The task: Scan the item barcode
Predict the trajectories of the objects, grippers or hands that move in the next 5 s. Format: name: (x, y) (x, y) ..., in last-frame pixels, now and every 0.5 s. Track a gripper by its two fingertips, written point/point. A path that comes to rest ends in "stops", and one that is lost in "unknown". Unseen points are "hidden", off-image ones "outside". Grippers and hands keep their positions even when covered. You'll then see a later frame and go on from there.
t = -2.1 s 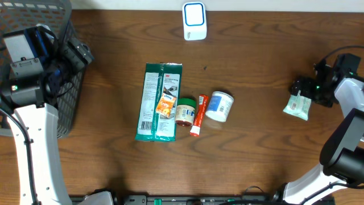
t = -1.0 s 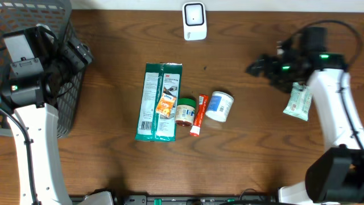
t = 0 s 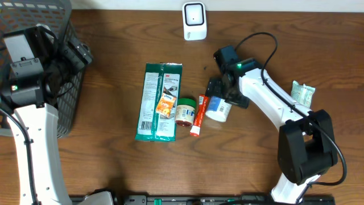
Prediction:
white tub with blue label: (219, 106) (220, 106) (223, 106) (229, 102) (236, 97) hidden hidden hidden hidden hidden (230, 88)
robot's right gripper: (211, 95)/(236, 103) (208, 99)/(230, 108) (214, 100)/(231, 107) (223, 92)/(241, 97) (227, 86)/(247, 89) (222, 87)/(241, 90) (224, 87)/(243, 91) (225, 81)/(242, 85) (221, 76)/(238, 79) (217, 77)/(243, 77) (219, 69)/(248, 62)

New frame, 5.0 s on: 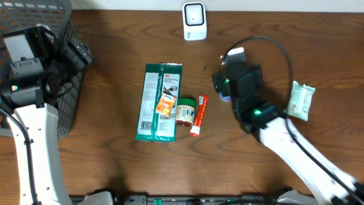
robot's right gripper: (219, 69)/(248, 62) (234, 66)/(267, 55) (219, 78)/(244, 67) (220, 91)/(242, 79) (220, 92)/(238, 82) (215, 91)/(234, 85) (213, 87)/(237, 82) (214, 77)/(240, 70) (215, 88)/(237, 81) (214, 95)/(234, 87) (215, 93)/(234, 86)

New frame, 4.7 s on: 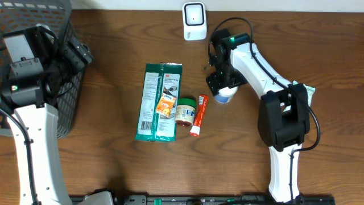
white tub with blue label: (226, 90) (226, 90) (226, 90) (227, 88) (228, 83) (230, 78) (222, 59) (208, 29) (195, 9) (192, 8) (201, 10)
robot's right gripper: (214, 94)/(233, 87) (215, 93)/(233, 86) (214, 93)/(234, 85) (214, 94)/(234, 86) (216, 95)/(233, 89) (217, 91)/(234, 85) (210, 61)/(231, 57) (197, 34)/(218, 33) (185, 9)/(206, 8) (183, 7)/(201, 8) (191, 12)/(207, 14)

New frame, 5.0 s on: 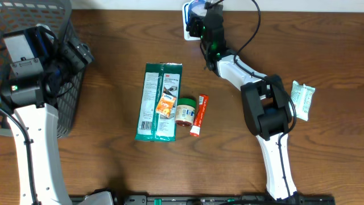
white tub with blue label: (201, 10) (205, 9) (205, 9) (204, 7) (203, 7) (204, 9) (241, 48) (277, 87) (284, 94) stops
robot's right gripper: (191, 12)/(207, 14) (195, 8)/(209, 12) (196, 8)/(210, 12) (197, 5)/(212, 11) (194, 6)/(209, 11) (194, 11)/(212, 13) (241, 58)/(263, 58) (265, 86)/(284, 91) (272, 93)/(290, 99) (273, 92)/(299, 101) (253, 82)/(277, 89)

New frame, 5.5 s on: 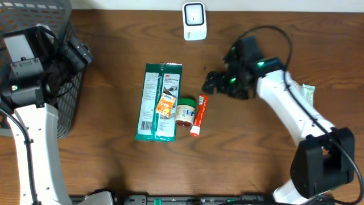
red stick sachet: (199, 115) (202, 116) (206, 117) (210, 118) (213, 118) (213, 118) (213, 118) (213, 118) (214, 118) (205, 114) (206, 114)
robot's right gripper: (202, 90)/(226, 95) (199, 114)/(202, 115) (202, 116)/(203, 116) (215, 112)/(218, 113) (209, 107)/(221, 109) (201, 121)/(202, 122) (205, 124)/(206, 125) (201, 117)/(201, 117) (198, 122)/(198, 122) (202, 130)/(203, 130) (204, 121)/(211, 121)

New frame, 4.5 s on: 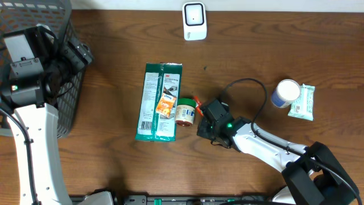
red stick sachet: (205, 114) (206, 114) (205, 115) (204, 116) (204, 116) (204, 116) (206, 111) (210, 98) (212, 87) (196, 78) (196, 63)
robot's left gripper: (67, 65)/(87, 48) (67, 65)/(87, 48) (67, 65)/(87, 48) (67, 65)/(87, 48) (67, 65)/(87, 48) (67, 65)/(87, 48) (67, 65)/(87, 48) (67, 65)/(87, 48) (67, 65)/(87, 48) (102, 76)/(120, 61) (141, 68)/(163, 65)
robot's right gripper: (202, 130)/(203, 130) (204, 121)/(211, 121) (202, 117)/(211, 113) (204, 127)/(211, 123) (204, 122)/(212, 118) (208, 128)/(217, 123) (213, 127)/(213, 127) (217, 120)/(217, 119) (219, 106)/(219, 106) (200, 98)/(200, 98) (198, 88)/(198, 88)

